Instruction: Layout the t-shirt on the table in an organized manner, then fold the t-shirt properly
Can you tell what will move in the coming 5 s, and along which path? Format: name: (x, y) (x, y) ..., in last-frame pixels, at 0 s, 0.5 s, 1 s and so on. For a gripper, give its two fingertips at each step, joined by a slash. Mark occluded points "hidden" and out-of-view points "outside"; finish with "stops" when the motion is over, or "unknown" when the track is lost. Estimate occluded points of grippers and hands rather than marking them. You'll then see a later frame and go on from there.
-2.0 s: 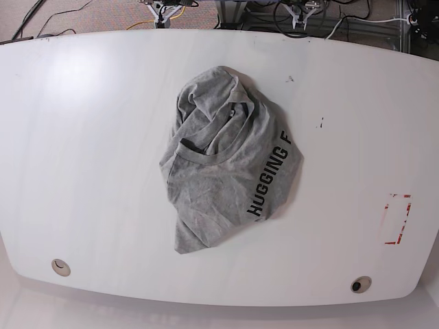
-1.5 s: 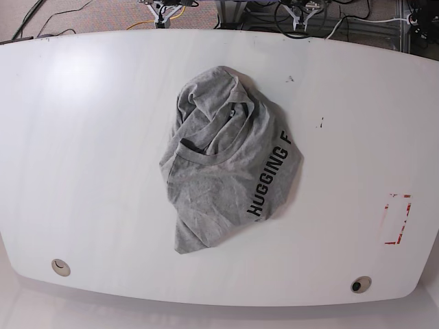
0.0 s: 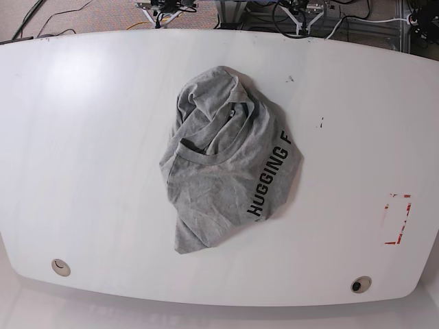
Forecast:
robot's left gripper: (300, 14)/(300, 14) (301, 16)/(301, 16) (306, 14)/(306, 14) (312, 7)/(312, 7) outside outside outside outside (338, 11)/(338, 11) (339, 42)/(339, 42) (345, 73)/(345, 73)
robot's right gripper: (175, 16)/(175, 16) (175, 14)/(175, 14) (173, 11)/(172, 11) (171, 3)/(170, 3) outside outside outside outside outside (154, 20)/(153, 20) (153, 47)/(153, 47)

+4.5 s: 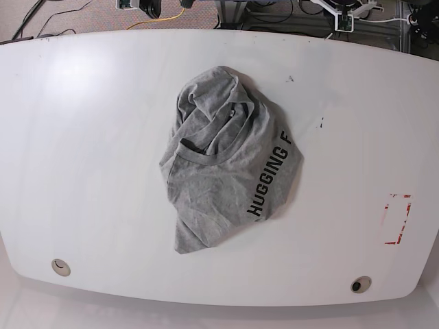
robot's left gripper: (339, 42)/(339, 42) (345, 73)/(345, 73) (350, 110)/(349, 110) (353, 132)/(351, 132) (365, 148)/(338, 148) (359, 152)/(332, 152) (361, 154)/(334, 153) (360, 154)/(333, 153) stops
robot's right gripper: (154, 20)/(153, 20) (153, 47)/(153, 47) (162, 86)/(161, 86) (196, 114)/(177, 116) (199, 145)/(179, 147) (180, 164)/(163, 163) (184, 160)/(168, 158) (191, 165)/(176, 162) (201, 171)/(185, 169) (199, 171)/(184, 168) (196, 169)/(191, 169)

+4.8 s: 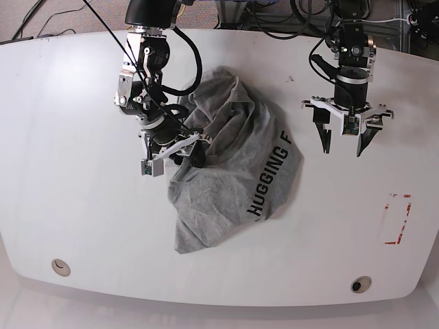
gray t-shirt: (227, 159) (227, 159) (227, 159) (214, 159) (195, 164) (174, 171) (158, 195) (166, 210) (156, 212) stops
robot's left gripper: (357, 156)/(330, 154) (357, 156)/(330, 154) (358, 161)/(331, 158) (360, 170)/(332, 168) (360, 180)/(333, 178) (350, 186)/(324, 184) (343, 197)/(316, 194) (296, 210)/(269, 204) (291, 219)/(264, 214) (313, 224)/(290, 226) (283, 210)/(264, 212)
robot's right gripper: (200, 167)/(188, 165) (194, 170)/(193, 170) (186, 175)/(184, 174) (161, 178)/(160, 179) (135, 193)/(133, 194) (120, 244)/(118, 245) (121, 305)/(119, 306) outside outside outside outside

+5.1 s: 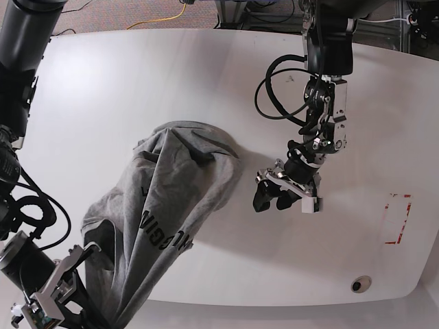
gray t-shirt: (154, 211) (154, 210) (153, 210) (151, 211) (150, 213) (155, 216) (176, 229) (207, 253) (234, 272) (225, 249) (235, 200)
robot's left gripper: (280, 210)/(262, 212) (249, 195)/(231, 194) (245, 193)/(227, 192) (237, 195)/(221, 194) (229, 198)/(229, 198) (237, 214)/(236, 214) (279, 260)/(278, 259) (332, 306)/(331, 306) outside (345, 279)/(344, 279) (354, 190)/(353, 190)
robot's right gripper: outside outside outside outside outside outside outside outside outside (83, 297)/(81, 298) (88, 206)/(86, 207)

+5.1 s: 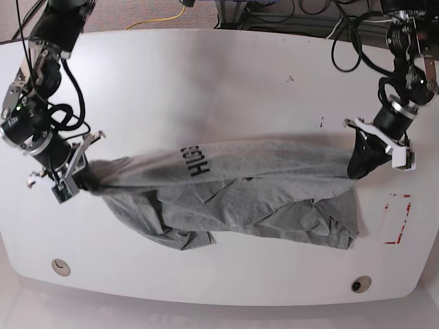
gray t-shirt: (237, 191) (241, 164) (244, 142) stops
robot's left gripper: (356, 175)/(355, 175) (352, 120)/(351, 120) (361, 102)/(349, 98) (368, 125)/(347, 117) (395, 174)/(374, 167) (401, 180)/(380, 174) (390, 177)/(367, 170) stops
robot's right gripper: (93, 187)/(92, 188) (117, 132)/(104, 139) (129, 110)/(96, 129) (147, 151)/(115, 171) (186, 152)/(158, 169) (168, 128)/(140, 142) (170, 120)/(152, 130) (169, 124)/(157, 130) (169, 121)/(157, 128) (169, 117)/(156, 123) (172, 116)/(153, 124)

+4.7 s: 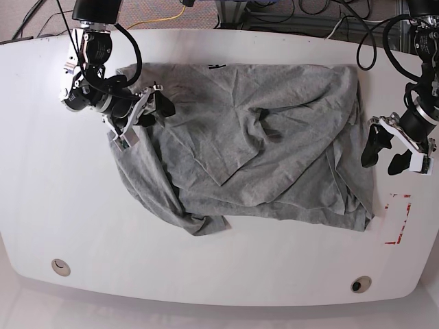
gray t-shirt: (244, 142) (244, 142) (244, 142) (244, 143) (244, 143) (244, 143) (245, 143) (247, 145) (247, 151) (246, 155) (243, 159)
robot's left gripper: (390, 176)/(367, 169) (390, 176)/(367, 169) (390, 176)/(367, 169) (390, 176)/(367, 169) (390, 176)/(367, 169) (392, 175)/(370, 168) (397, 152)/(379, 147) (387, 120)/(369, 112) (413, 136)/(392, 127) (411, 168)/(388, 160) (363, 166)/(342, 155)
robot's right gripper: (171, 116)/(154, 124) (169, 117)/(156, 123) (173, 113)/(153, 121) (174, 123)/(151, 132) (172, 118)/(161, 122) (167, 121)/(166, 122) (164, 137)/(163, 137) (163, 139)/(162, 140) (137, 152)/(137, 153) (121, 161)/(121, 162) (114, 173)/(113, 174)

